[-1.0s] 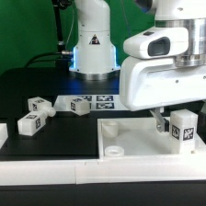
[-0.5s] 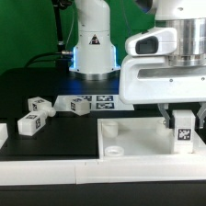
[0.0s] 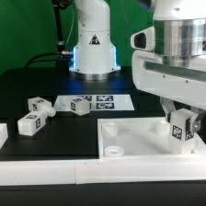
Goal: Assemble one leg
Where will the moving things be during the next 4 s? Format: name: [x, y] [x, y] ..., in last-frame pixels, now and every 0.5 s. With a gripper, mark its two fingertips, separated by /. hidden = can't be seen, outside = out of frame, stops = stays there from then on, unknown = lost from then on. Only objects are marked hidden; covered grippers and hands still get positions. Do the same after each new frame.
white table leg with markers: [183, 133] [183, 133] [183, 133] [183, 133] [180, 133] [181, 133] [179, 133] [175, 134] [175, 134]
white square tabletop: [152, 139] [152, 139] [152, 139] [152, 139] [149, 138] [150, 138] [149, 139] [145, 139] [145, 139]
gripper: [176, 124]/[190, 129] [169, 123]/[195, 132] [165, 125]/outside [159, 133]/[188, 122] [164, 130]/[180, 125] [168, 127]/[185, 126] [180, 125]/[196, 129] [180, 125]/[193, 130] [173, 110]/[203, 117]

